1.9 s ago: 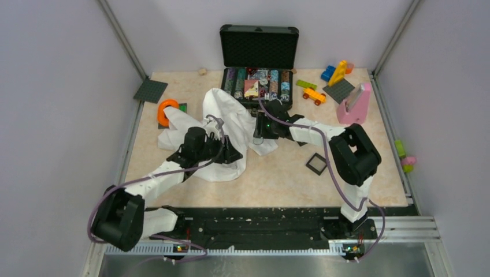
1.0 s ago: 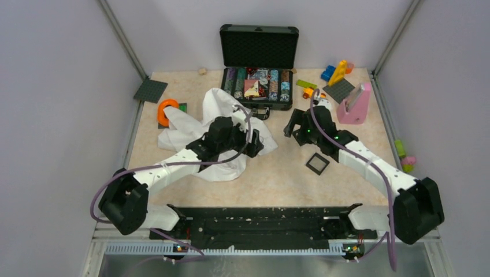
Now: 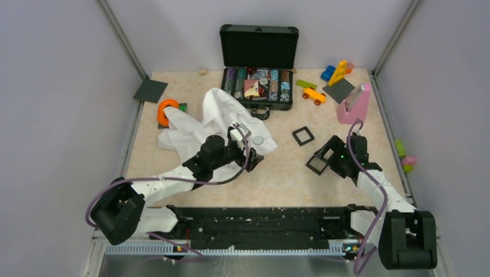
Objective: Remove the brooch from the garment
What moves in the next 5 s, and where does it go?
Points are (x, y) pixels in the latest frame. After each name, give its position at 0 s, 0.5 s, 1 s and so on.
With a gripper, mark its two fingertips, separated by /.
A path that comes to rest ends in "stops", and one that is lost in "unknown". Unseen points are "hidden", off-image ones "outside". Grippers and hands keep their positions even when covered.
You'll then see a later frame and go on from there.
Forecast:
black square display box: (318, 163) (311, 160) (303, 154) stops
robot's right gripper: (315, 154)/(331, 167) (300, 157)/(314, 169) (288, 153)/(307, 157) (296, 150)/(317, 153) (292, 148)/(312, 152) (292, 146)/(310, 149) (290, 146)/(310, 148) (292, 148)/(312, 149) stops

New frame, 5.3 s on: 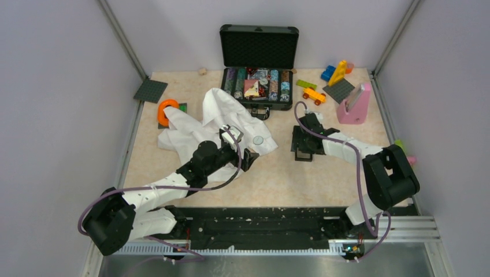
black square display box: (304, 153) (303, 153) (291, 151) (280, 152) (275, 158) (273, 160) (273, 154) (270, 153) (268, 153) (267, 154) (264, 152)
robot's left gripper: (242, 140)/(258, 154) (242, 140)/(258, 154) (234, 139)/(251, 148) (248, 143)/(260, 154) (260, 149)/(267, 161) (259, 147)/(267, 157) (254, 143)/(264, 152) (253, 142)/(260, 151) (259, 148)/(262, 155) (260, 150)/(260, 151) (258, 148)/(259, 149)
robot's right gripper: (295, 149)/(312, 151) (295, 150)/(311, 151) (287, 145)/(302, 146) (275, 151)/(284, 148) (272, 158)/(280, 152) (270, 161)/(277, 154) (274, 157)/(282, 150) (274, 154)/(282, 148) (271, 154)/(278, 148) (271, 156)/(277, 149) (273, 154)/(286, 148)

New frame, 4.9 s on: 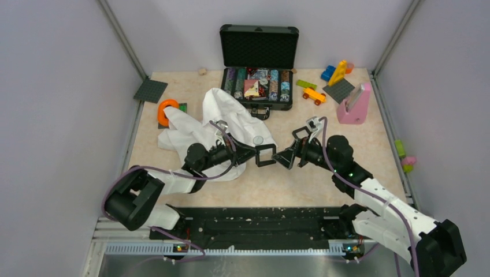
black square display box: (266, 155) (265, 137) (266, 130) (265, 138) (269, 143) (273, 144) (275, 143) (277, 144) (281, 143) (286, 148) (290, 155)
robot's left gripper: (259, 149)/(259, 150) (257, 145)/(259, 146) (249, 114)/(251, 115) (253, 129)/(255, 129) (256, 139)/(258, 139) (261, 137)/(263, 137) (262, 137)/(263, 136) (263, 136)/(265, 136) (255, 137)/(266, 136) (244, 135)/(260, 137) (251, 134)/(266, 140)
robot's right gripper: (272, 155)/(285, 149) (268, 155)/(286, 148) (295, 145)/(316, 138) (284, 143)/(303, 138) (277, 150)/(293, 147) (282, 149)/(295, 148) (286, 148)/(295, 148) (286, 145)/(289, 145) (293, 146)/(294, 146) (298, 147)/(300, 147) (301, 152)/(303, 152)

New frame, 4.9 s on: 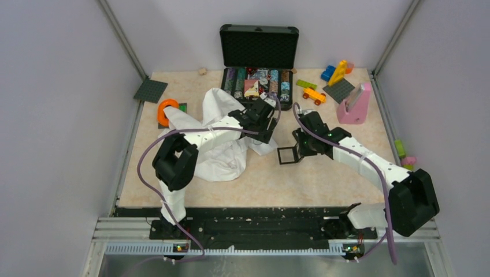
robot's left gripper: (251, 133)/(266, 139) (250, 136)/(265, 142) (251, 137)/(265, 142) (255, 139)/(262, 142) (252, 137)/(258, 139) (248, 131)/(266, 136) (253, 132)/(261, 135) (251, 137)/(259, 139) (256, 134)/(261, 133) (261, 131)/(263, 128) (267, 138)/(266, 136)
robot's right gripper: (301, 152)/(302, 151) (302, 154)/(305, 154) (296, 155)/(312, 152) (294, 145)/(314, 142) (292, 143)/(312, 141) (291, 142)/(311, 140) (290, 142)/(310, 140) (283, 142)/(301, 141) (271, 147)/(281, 142) (274, 154)/(280, 133) (266, 160)/(275, 134)

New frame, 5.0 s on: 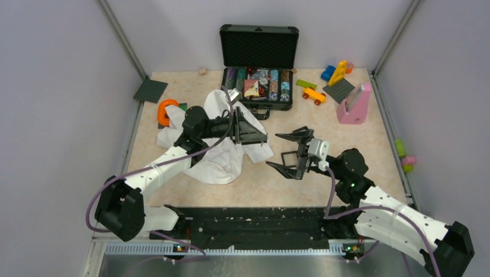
robot's left gripper: (267, 138)/(266, 136) (269, 140)/(268, 137) (270, 140)/(269, 138) (270, 140)/(269, 138) (265, 143)/(267, 139) (237, 138)/(250, 140) (230, 146)/(245, 148) (231, 145)/(245, 148) (231, 149)/(245, 152) stops
robot's right gripper: (266, 161)/(275, 135) (263, 155)/(271, 133) (263, 149)/(270, 132) (262, 146)/(267, 134) (264, 147)/(269, 136) (270, 152)/(277, 144) (273, 153)/(283, 153) (272, 147)/(280, 153) (285, 157)/(291, 165) (269, 136)/(275, 143) (281, 150)/(287, 157)

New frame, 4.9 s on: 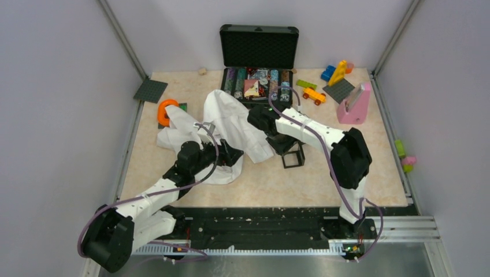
robot's left gripper: (229, 148)/(243, 151) (229, 148)/(243, 152) (229, 148)/(243, 152) (229, 149)/(243, 152) (230, 149)/(243, 152) (230, 149)/(243, 152) (231, 149)/(243, 153) (233, 150)/(243, 153) (234, 151)/(243, 154) (234, 151)/(244, 154) (242, 157)/(252, 163)
robot's right gripper: (278, 147)/(285, 153) (288, 152)/(294, 160) (286, 151)/(292, 159) (288, 153)/(293, 160) (288, 155)/(294, 162) (289, 156)/(294, 163) (289, 156)/(294, 163) (291, 155)/(296, 162) (286, 148)/(300, 163) (272, 132)/(288, 146) (308, 137)/(321, 145)

